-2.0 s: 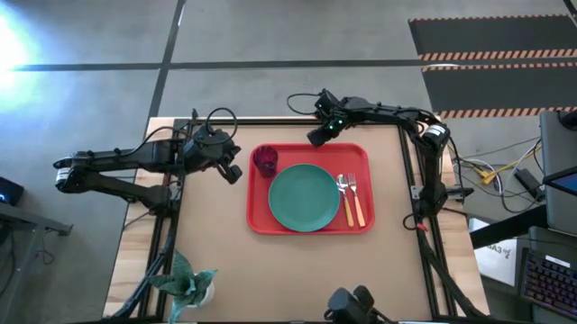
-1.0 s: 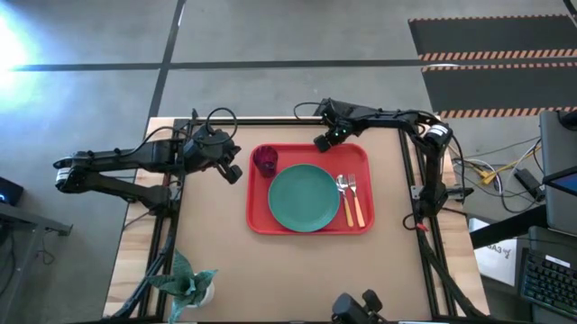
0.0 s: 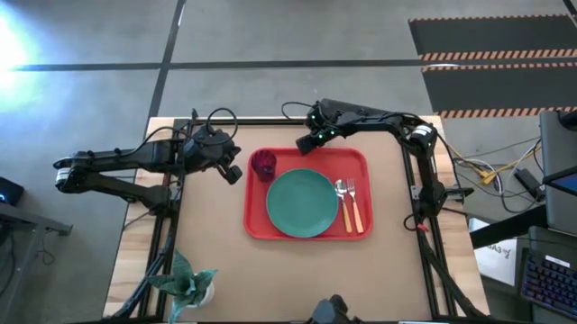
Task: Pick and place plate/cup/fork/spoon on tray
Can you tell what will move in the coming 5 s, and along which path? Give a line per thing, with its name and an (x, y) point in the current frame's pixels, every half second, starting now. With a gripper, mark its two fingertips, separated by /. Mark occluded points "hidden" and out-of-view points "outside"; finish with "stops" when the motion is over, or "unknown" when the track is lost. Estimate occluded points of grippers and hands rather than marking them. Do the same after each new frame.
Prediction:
red tray: (307, 193) (307, 197) (307, 201) (307, 207) (307, 215) stops
green plate: (302, 202) (301, 206) (301, 210) (300, 217) (300, 225) stops
purple cup: (263, 166) (263, 169) (263, 172) (261, 178) (260, 185) stops
spoon with orange handle: (344, 204) (344, 208) (344, 213) (344, 218) (344, 225) stops
fork with peach handle: (355, 206) (355, 210) (355, 214) (355, 220) (355, 226) stops
robot's left gripper: (239, 148)/(239, 148) (239, 152)/(239, 152) (239, 146)/(239, 146) (238, 146)/(238, 146) (238, 146)/(238, 146) (238, 148)/(238, 148) (223, 145)/(223, 145) (204, 153)/(204, 153) (202, 167)/(202, 167) (190, 177)/(190, 177) (201, 187)/(201, 187)
robot's right gripper: (303, 146)/(303, 146) (304, 150)/(304, 150) (295, 148)/(295, 148) (291, 157)/(291, 157) (290, 161)/(290, 161) (297, 145)/(297, 145) (319, 120)/(319, 119) (372, 124)/(372, 124) (382, 186)/(381, 186) (420, 197)/(420, 196) (410, 208)/(410, 207)

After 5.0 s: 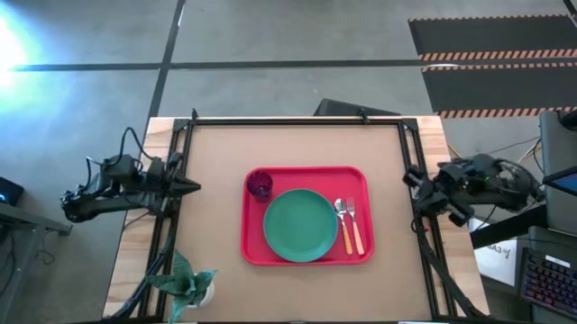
robot's left gripper: (201, 187)/(201, 187) (212, 192)/(212, 192) (223, 197)/(223, 197) (230, 182)/(230, 182) stops
robot's right gripper: (410, 208)/(410, 207) (397, 217)/(396, 217) (399, 220)/(398, 219) (377, 219)/(377, 219) (365, 202)/(365, 202) stops

